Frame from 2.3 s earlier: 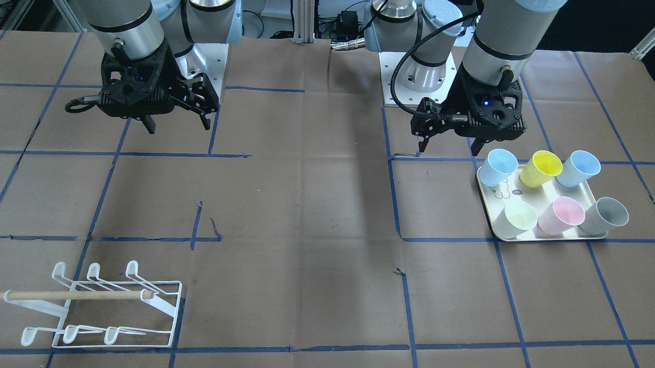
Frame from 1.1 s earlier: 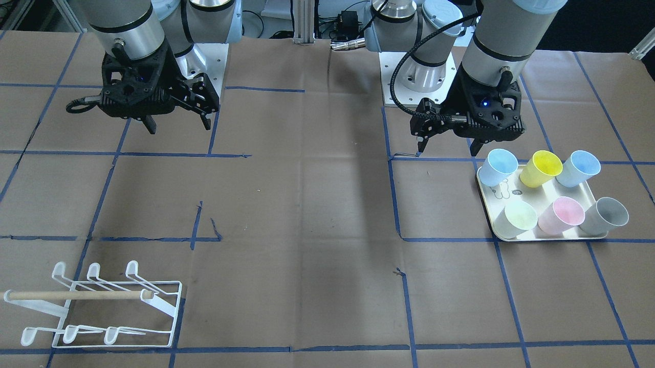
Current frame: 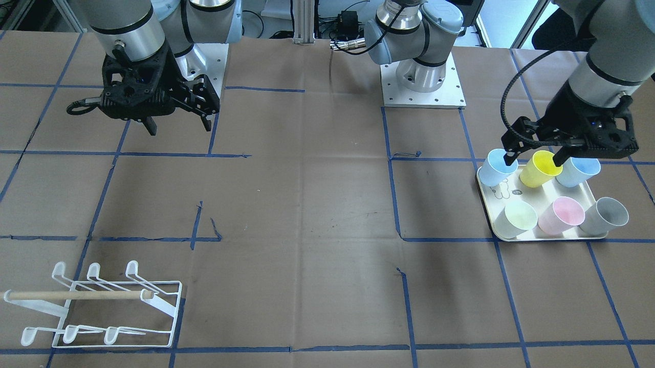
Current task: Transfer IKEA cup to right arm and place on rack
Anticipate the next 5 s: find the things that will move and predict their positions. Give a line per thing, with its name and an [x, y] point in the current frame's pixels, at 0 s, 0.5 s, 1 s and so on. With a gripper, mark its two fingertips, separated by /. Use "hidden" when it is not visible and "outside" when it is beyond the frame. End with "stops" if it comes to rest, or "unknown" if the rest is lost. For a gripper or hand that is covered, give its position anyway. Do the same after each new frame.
white cup: [515, 219] [515, 219] [515, 219] [515, 219] [515, 219] [515, 219] [523, 224] [540, 219] [535, 218] [464, 230] [400, 231]
robot's left gripper: [553, 163]/[508, 162] [579, 170]/[536, 167] [567, 193]/[527, 191] [535, 207]/[499, 206] [524, 211]/[490, 211] [518, 215]/[492, 214] [512, 218]/[511, 218] [539, 207]/[537, 207] [524, 203]/[523, 203] [442, 213]/[441, 212] [391, 209]/[390, 207]
robot's right gripper: [208, 128]/[158, 132] [217, 145]/[167, 152] [234, 158]/[186, 166] [257, 168]/[217, 178] [273, 169]/[242, 185] [269, 167]/[256, 185] [270, 156]/[262, 174] [254, 151]/[248, 166] [256, 149]/[261, 159] [270, 147]/[273, 156] [273, 156]/[274, 163]

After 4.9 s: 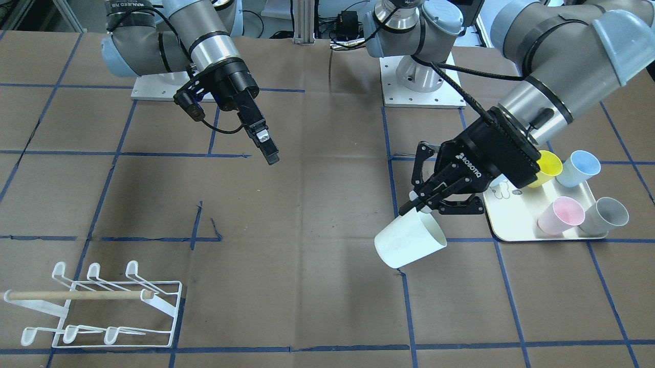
white cup: [410, 239] [366, 206] [352, 192] [343, 181] [337, 173] [337, 173] [336, 173] [336, 173] [334, 173] [333, 174] [289, 202]
robot's left gripper: [403, 216]/[401, 214] [359, 183]/[358, 182] [340, 160]/[340, 159] [336, 153]/[335, 152] [335, 153]/[335, 151] [335, 153]/[335, 151] [335, 152]/[334, 151] [334, 152]/[334, 151] [335, 152]/[334, 150] [350, 166]/[332, 138] [406, 187]/[373, 146]
robot's right gripper: [273, 155]/[275, 162] [272, 159]/[275, 164] [281, 162]/[282, 164] [298, 167]/[298, 166] [308, 166]/[308, 165] [320, 168]/[318, 166] [331, 175]/[328, 171] [334, 177]/[330, 174] [331, 181]/[328, 178] [330, 181]/[328, 178] [315, 196]/[314, 192]

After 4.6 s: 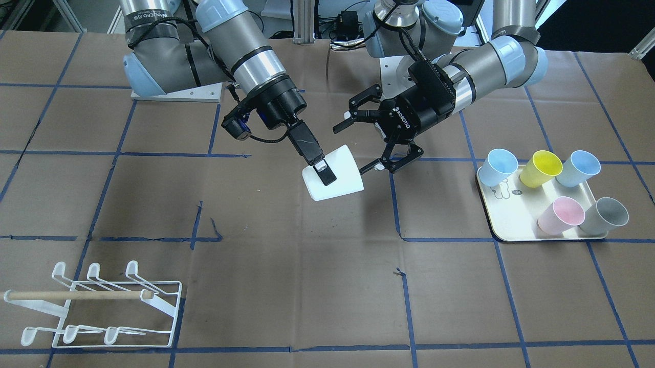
white cup: [333, 174] [279, 209] [225, 244] [172, 277] [126, 302] [85, 325] [88, 332] [92, 339] [102, 340] [113, 339] [122, 338]
robot's left gripper: [357, 170]/[335, 136] [415, 192]/[382, 152] [467, 232]/[426, 213] [473, 198]/[426, 198] [480, 142]/[432, 146] [504, 131]/[456, 130] [534, 117]/[492, 114] [534, 122]/[496, 120] [516, 141]/[480, 139] [510, 153]/[477, 152] [504, 159]/[473, 158]
robot's right gripper: [330, 181]/[327, 179] [305, 202]/[306, 199] [249, 243]/[248, 244] [165, 283]/[153, 285] [114, 309]/[82, 310] [101, 330]/[60, 329] [107, 342]/[66, 342] [108, 345]/[69, 343] [102, 342]/[57, 336] [108, 339]/[58, 332] [114, 330]/[59, 323]

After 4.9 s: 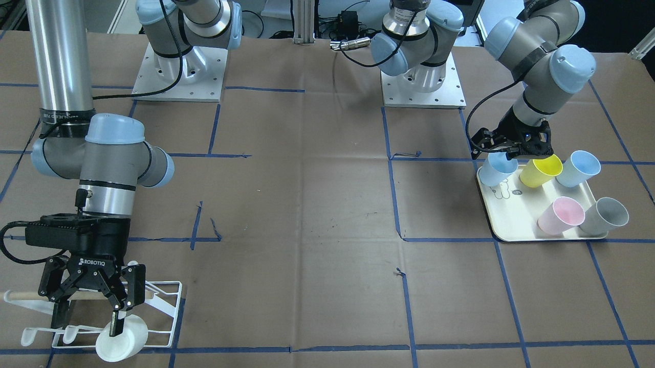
light blue cup: [497, 168] [497, 168] [510, 171] [532, 176] [503, 190] [465, 205] [432, 205] [404, 194] [375, 183] [345, 170] [330, 164]
robot's left gripper: [505, 158]/[474, 157] [506, 163]/[476, 162] [496, 168]/[491, 167] [520, 170]/[519, 170] [522, 180]/[521, 180] [460, 193]/[459, 192] [433, 186]/[432, 185] [406, 189]/[405, 188] [373, 167]/[373, 166] [343, 147]/[342, 146] [327, 144]/[326, 143]
robot's right gripper: [113, 334]/[60, 327] [116, 309]/[56, 305] [127, 260]/[60, 260] [195, 198]/[140, 208] [231, 148]/[205, 171] [242, 131]/[238, 157] [243, 137]/[246, 158] [248, 151]/[251, 165] [262, 155]/[270, 163] [280, 164]/[285, 169] [290, 166]/[294, 169]

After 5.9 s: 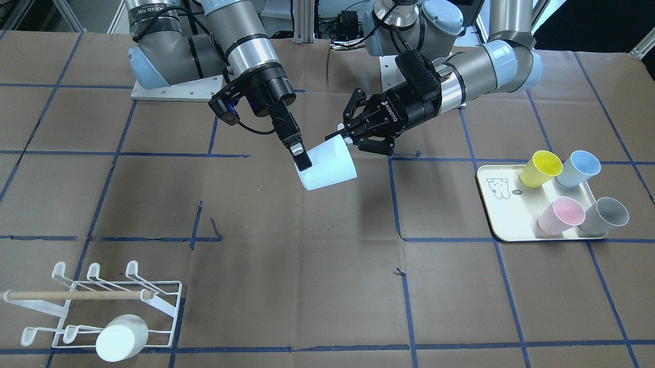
light blue cup: [327, 164] [327, 164] [327, 164] [326, 165] [322, 168] [310, 176] [234, 218] [150, 247] [78, 275] [43, 302] [8, 328]
robot's left gripper: [326, 144]/[326, 143] [326, 144]/[326, 143] [326, 144]/[326, 143] [327, 144]/[326, 142] [343, 159]/[324, 124] [397, 179]/[366, 136] [460, 226]/[418, 194] [487, 233]/[440, 224] [482, 184]/[434, 184] [474, 158]/[426, 158] [479, 153]/[431, 154]
robot's right gripper: [306, 168]/[308, 170] [313, 170]/[315, 172] [315, 172]/[316, 174] [316, 174]/[317, 175] [316, 174]/[317, 175] [302, 187]/[304, 187] [224, 226]/[227, 228] [146, 255]/[136, 256] [69, 282]/[44, 276] [14, 313]/outside outside

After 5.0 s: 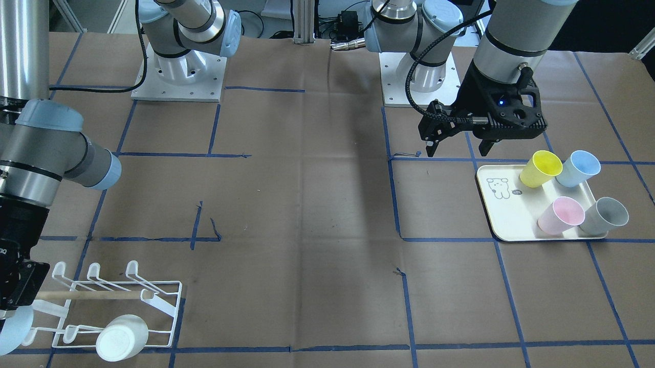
light blue cup: [6, 329] [11, 331] [17, 334] [32, 334] [40, 334] [41, 333] [42, 333] [42, 334] [44, 336] [47, 338] [49, 339]
robot's right gripper: outside outside [3, 348]/outside [16, 342]/outside [22, 339]/outside [9, 336]/outside [30, 313]/outside [77, 275]/[15, 270] [117, 203]/[60, 198] [160, 146]/[106, 142] [183, 138]/[132, 135]

